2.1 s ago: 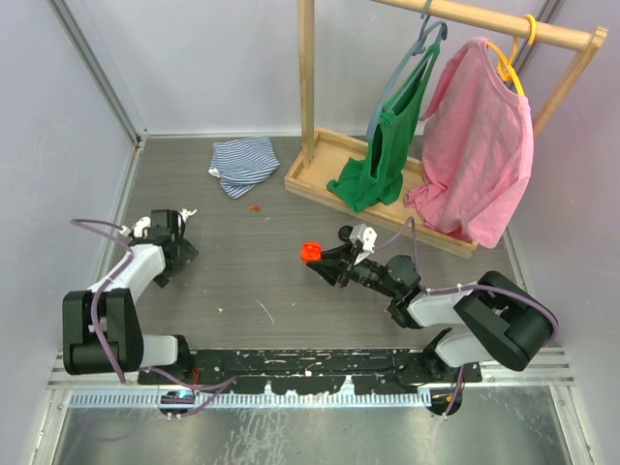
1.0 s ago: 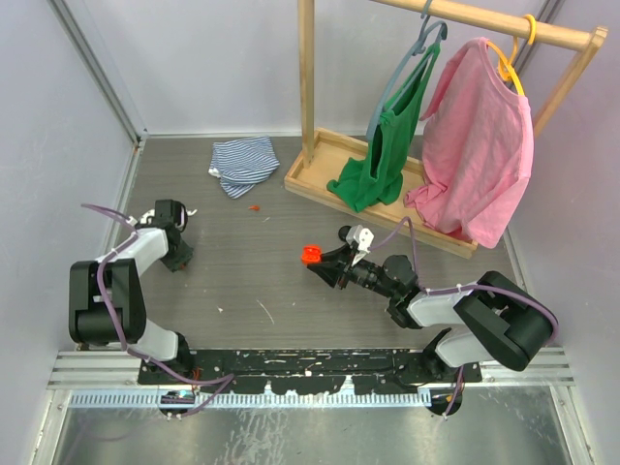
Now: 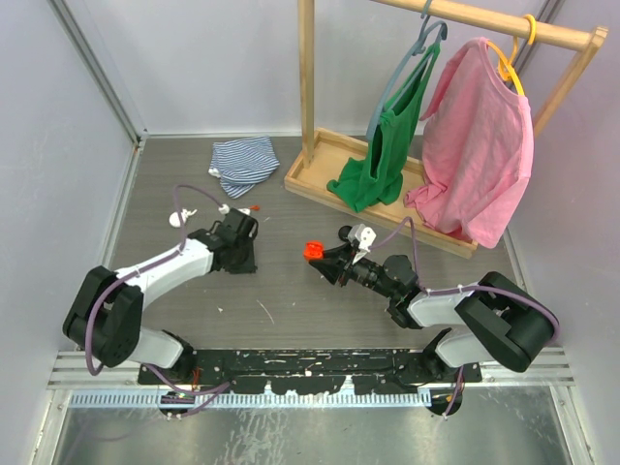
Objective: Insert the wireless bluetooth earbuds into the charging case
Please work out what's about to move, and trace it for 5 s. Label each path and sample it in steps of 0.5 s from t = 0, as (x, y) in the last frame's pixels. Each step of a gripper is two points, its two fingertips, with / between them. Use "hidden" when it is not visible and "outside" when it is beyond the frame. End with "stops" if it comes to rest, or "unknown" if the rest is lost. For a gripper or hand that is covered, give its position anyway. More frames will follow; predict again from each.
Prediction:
orange earbud: hidden hidden hidden hidden (256, 285) (256, 284) (255, 284) (258, 280) (266, 262) (281, 249) (300, 241)
robot's left gripper: (248, 270)/(252, 269) (263, 281)/(267, 282) (252, 282)/(265, 284) (239, 281)/(254, 282) (243, 278)/(258, 277) (250, 279)/(260, 278) (253, 280)/(259, 279) (256, 277)/(260, 277) (264, 253)/(268, 252) (279, 238)/(281, 238) (298, 234)/(301, 234)

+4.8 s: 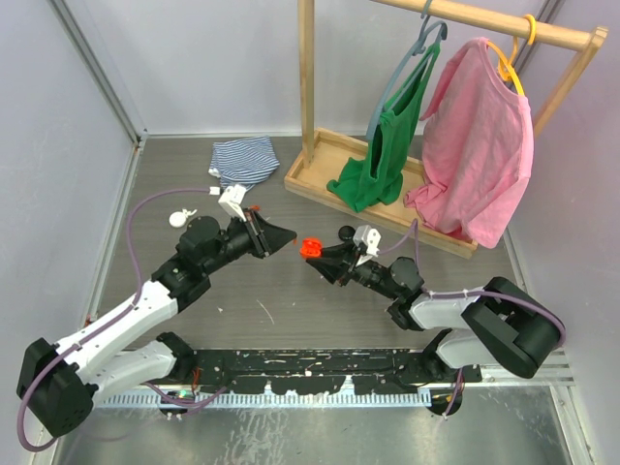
orange earbud: (294, 241) (311, 241) (313, 242) hidden hidden hidden hidden hidden hidden hidden hidden
robot's left gripper: (292, 232)/(294, 233) (306, 238)/(308, 239) (309, 239)/(311, 239) (309, 240)/(312, 241) (310, 241)/(312, 242) (310, 243)/(312, 245) (306, 245)/(311, 247) (285, 245)/(298, 249) (247, 236)/(270, 237) (238, 215)/(259, 212) (246, 202)/(265, 201)

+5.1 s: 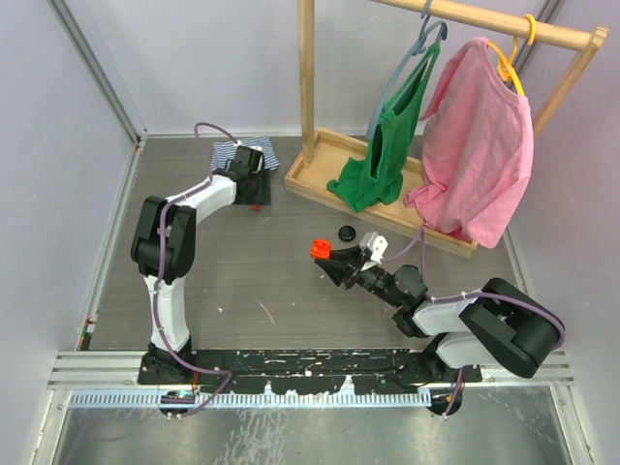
orange earbud: (254, 207) (254, 208) (254, 212) (254, 227) (254, 259) (255, 282) (255, 281) (255, 281) (256, 276) (257, 266) hidden
robot's left gripper: (247, 201)/(266, 201) (253, 207)/(263, 208) (254, 210)/(260, 210) (256, 219)/(260, 219) (253, 260)/(257, 260) (252, 282)/(262, 281) (252, 275)/(263, 276) (253, 276)/(261, 278) (255, 277)/(259, 278) (256, 257)/(260, 257) (271, 246)/(275, 247)

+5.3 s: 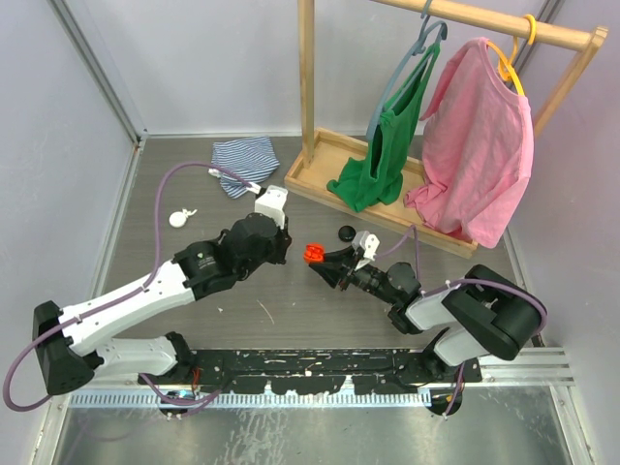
robot's left gripper: (285, 237)/(289, 238) (304, 230)/(307, 232) (313, 235)/(316, 238) (314, 237)/(317, 240) (313, 238)/(316, 241) (312, 240)/(315, 243) (312, 242)/(316, 246) (313, 243)/(318, 248) (308, 244)/(317, 252) (290, 237)/(308, 247) (277, 231)/(301, 239)
robot's right gripper: (310, 263)/(314, 255) (307, 260)/(311, 252) (306, 254)/(310, 245) (307, 252)/(311, 244) (307, 252)/(311, 243) (307, 252)/(312, 243) (307, 253)/(312, 244) (308, 252)/(313, 244) (310, 251)/(314, 243) (310, 251)/(314, 243) (305, 258)/(309, 249)

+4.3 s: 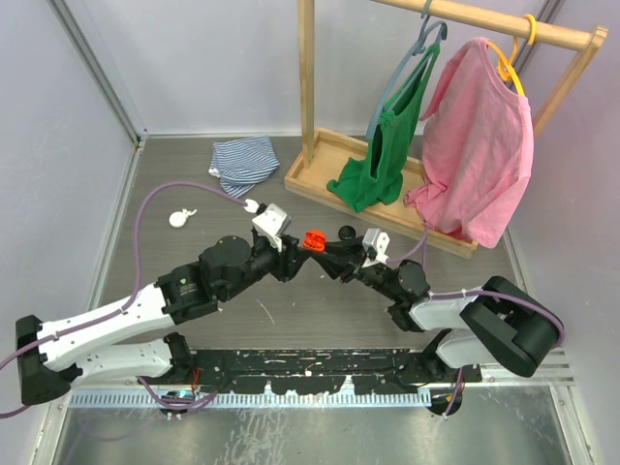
orange charging case: (314, 241) (309, 247) (304, 253) (300, 257) (299, 259) (305, 252) (330, 251) (354, 251) (364, 243) (360, 237) (361, 237)
robot's left gripper: (300, 240)/(311, 249) (278, 231)/(301, 241) (285, 236)/(306, 241) (302, 244)/(314, 247) (305, 247)/(312, 250) (274, 240)/(293, 243) (196, 233)/(233, 233) (169, 247)/(208, 245) (159, 245)/(199, 242) stops
robot's right gripper: (310, 251)/(314, 242) (309, 254)/(313, 245) (300, 261)/(303, 252) (296, 265)/(298, 256) (296, 266)/(298, 257) (300, 260)/(303, 252) (325, 258)/(331, 253) (360, 252)/(367, 252) (360, 247)/(367, 249) (355, 240)/(369, 245) (365, 243)/(388, 249)

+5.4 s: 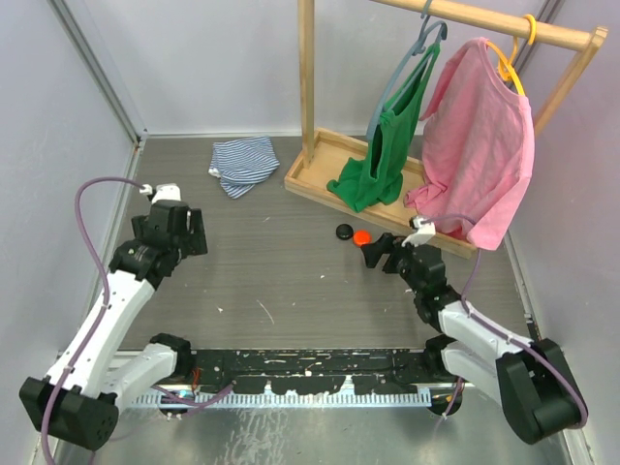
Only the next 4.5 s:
white charging case: hidden (177, 219) (177, 219) (177, 221) (178, 226) (178, 230) (205, 242) (239, 251) hidden hidden
robot's left gripper: (157, 246)/(195, 240) (154, 232)/(186, 216) (160, 225)/(183, 203) (163, 229)/(179, 211) (169, 230)/(181, 216) (172, 237)/(182, 225) (190, 251)/(201, 239) (229, 253)/(243, 243) (257, 252)/(273, 245) (273, 252)/(288, 244)
robot's right gripper: (364, 246)/(388, 247) (356, 251)/(380, 246) (354, 250)/(380, 245) (355, 250)/(382, 244) (355, 249)/(382, 244) (354, 252)/(380, 246) (335, 262)/(358, 252) (322, 265)/(340, 254) (301, 265)/(317, 253) (291, 262)/(307, 248)

